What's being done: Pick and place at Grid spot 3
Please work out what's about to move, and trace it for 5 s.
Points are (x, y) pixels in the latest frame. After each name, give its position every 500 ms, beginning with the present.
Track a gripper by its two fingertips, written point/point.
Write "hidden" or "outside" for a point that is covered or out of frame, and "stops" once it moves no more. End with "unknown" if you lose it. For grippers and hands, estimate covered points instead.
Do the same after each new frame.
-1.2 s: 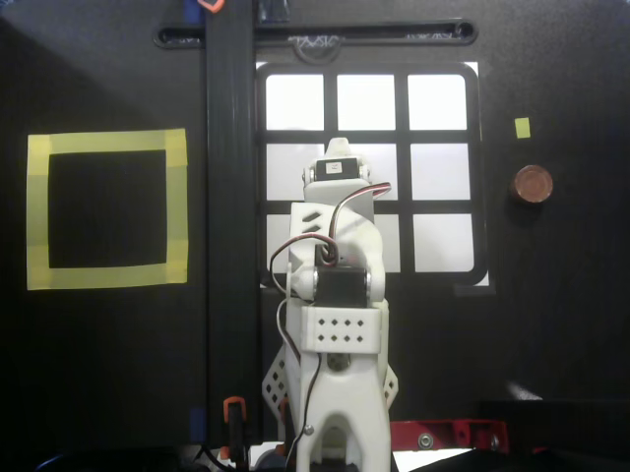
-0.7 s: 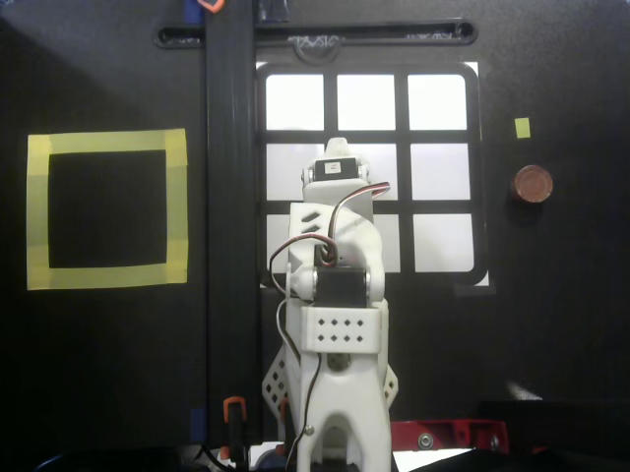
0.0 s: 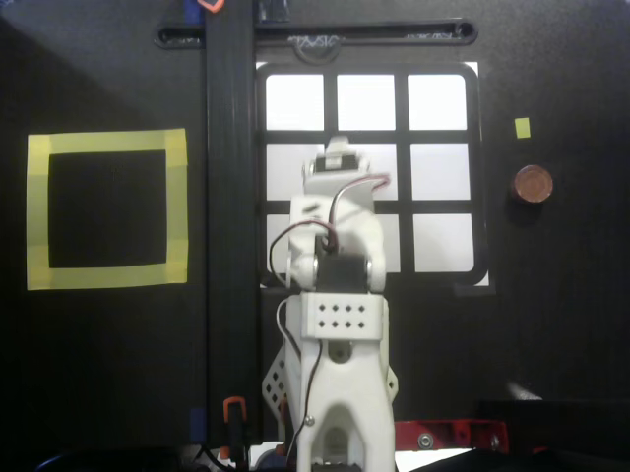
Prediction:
white robot gripper: (335, 140)/(341, 140) (354, 106)/(361, 107) (393, 81)/(402, 84) (470, 102)/(486, 113) (527, 125)/(563, 158) (507, 137)/(561, 184) (495, 161)/(546, 199) (504, 174)/(539, 202) (506, 164)/(533, 191) (449, 133)/(481, 152) (386, 98)/(422, 107)

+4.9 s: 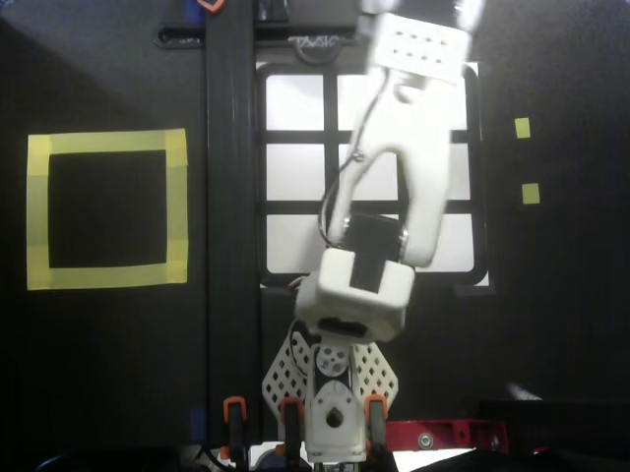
white robot gripper: (380, 101)/(416, 110) (409, 83)/(445, 97) (424, 81)/(459, 96) (408, 84)/(454, 107) (380, 73)/(442, 104) (356, 76)/(412, 94) (374, 86)/(398, 92) (359, 105)/(368, 106) (338, 126)/(346, 127) (332, 139)/(339, 139) (332, 142)/(339, 142)

